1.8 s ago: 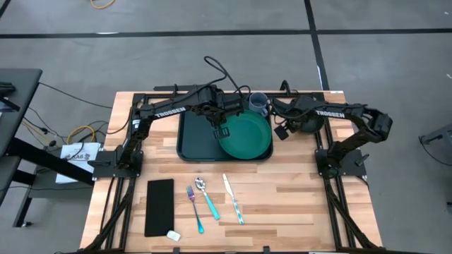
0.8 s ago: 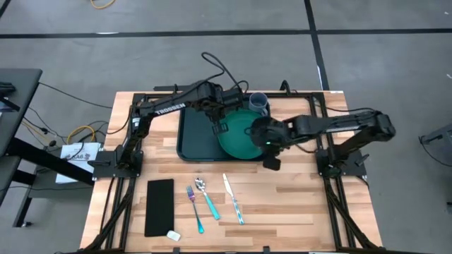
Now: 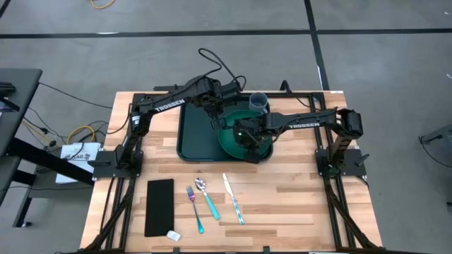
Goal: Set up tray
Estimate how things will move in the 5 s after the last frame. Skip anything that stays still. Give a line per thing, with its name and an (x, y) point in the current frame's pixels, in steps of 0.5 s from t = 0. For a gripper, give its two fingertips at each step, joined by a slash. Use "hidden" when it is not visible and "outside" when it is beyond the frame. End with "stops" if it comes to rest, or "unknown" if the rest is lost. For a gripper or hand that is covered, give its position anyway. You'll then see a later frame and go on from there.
robot's left gripper: (215, 107)/(216, 109) (215, 107)/(215, 109) (215, 107)/(215, 108) (212, 102)/(213, 103) (205, 94)/(206, 96) (206, 101)/(207, 102) (209, 109)/(210, 110) (208, 123)/(208, 124) (207, 126)/(207, 128) (207, 129)/(208, 131) (205, 135)/(206, 136)
robot's right gripper: (248, 146)/(248, 146) (245, 146)/(245, 145) (244, 147)/(245, 142) (241, 146)/(242, 139) (243, 147)/(243, 140) (262, 163)/(261, 158) (278, 157)/(275, 151) (285, 155)/(282, 150) (292, 161)/(288, 155) (293, 167)/(289, 161) (291, 167)/(288, 162)

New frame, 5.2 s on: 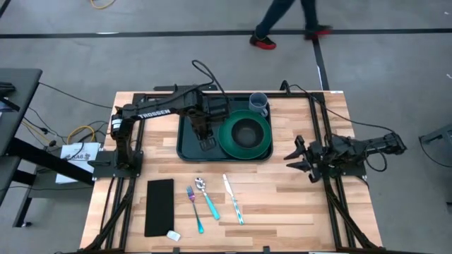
robot's left gripper: (206, 136)/(206, 138) (206, 137)/(206, 138) (206, 136)/(206, 138) (200, 146)/(200, 147) (160, 147)/(160, 149) (157, 171)/(157, 172) (159, 178)/(158, 182) (161, 179)/(161, 183) (166, 175)/(165, 179) (165, 179)/(164, 183) (166, 180)/(165, 184)

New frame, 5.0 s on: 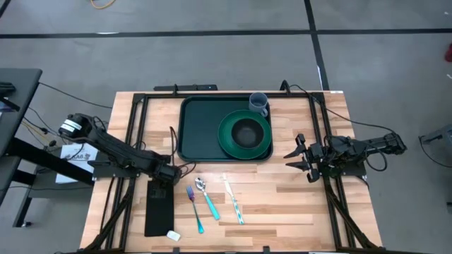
black napkin with white tag: (160, 207) (160, 205) (170, 183) (179, 160) (189, 145) (194, 138) (196, 135) (197, 132) stops
robot's left gripper: (166, 180)/(165, 184) (167, 181)/(167, 181) (175, 162)/(175, 162) (182, 138)/(182, 138) (193, 122)/(193, 122) (197, 117)/(197, 117) (198, 112)/(198, 112) (200, 111)/(200, 111) (201, 107)/(201, 110) (198, 101)/(199, 106) (200, 107)/(202, 111)

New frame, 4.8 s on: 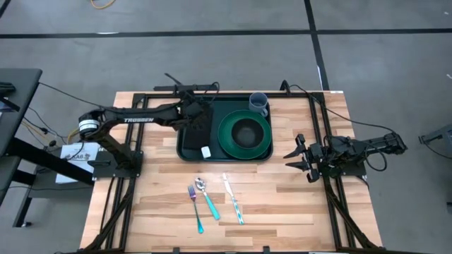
iridescent fork: (196, 209) (196, 209) (196, 209) (196, 209) (196, 209) (196, 209) (196, 209) (196, 209) (198, 210) (195, 207) (189, 186)
robot's left gripper: (198, 102)/(200, 106) (200, 118)/(203, 121) (204, 140)/(208, 141) (196, 167)/(200, 169) (185, 193)/(189, 192) (190, 205)/(194, 204) (194, 211)/(198, 210) (195, 209)/(200, 208) (195, 209)/(196, 209) (192, 204)/(192, 204) (185, 176)/(185, 176)

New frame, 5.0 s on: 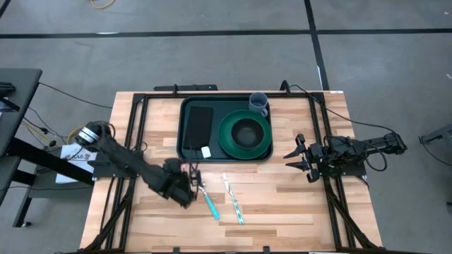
iridescent fork: (189, 186) (187, 147) (186, 120) (189, 124) stops
robot's left gripper: (185, 176)/(185, 176) (186, 138)/(186, 138) (185, 117)/(185, 117) (191, 126)/(191, 126) (191, 124)/(192, 124) (191, 124)/(192, 124) (189, 122)/(191, 122) (202, 140)/(205, 141) (206, 180)/(209, 180) (209, 199)/(212, 199) (207, 196)/(212, 194)

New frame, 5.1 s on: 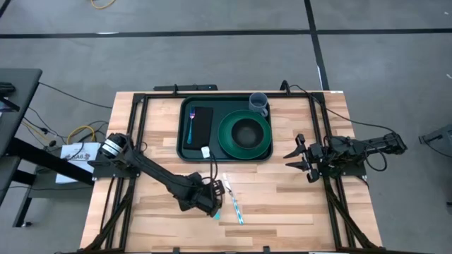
spoon with teal handle: (207, 198) (207, 198) (207, 198) (207, 198) (207, 198) (207, 198) (207, 198) (207, 198) (207, 194) (205, 175) (203, 156)
robot's left gripper: (206, 197)/(212, 194) (206, 196)/(212, 193) (206, 193)/(211, 190) (214, 198)/(218, 200) (201, 192)/(200, 198) (202, 194)/(198, 198) (210, 196)/(205, 200) (209, 195)/(205, 198) (206, 199)/(205, 199) (198, 188)/(197, 188) (200, 155)/(199, 155)

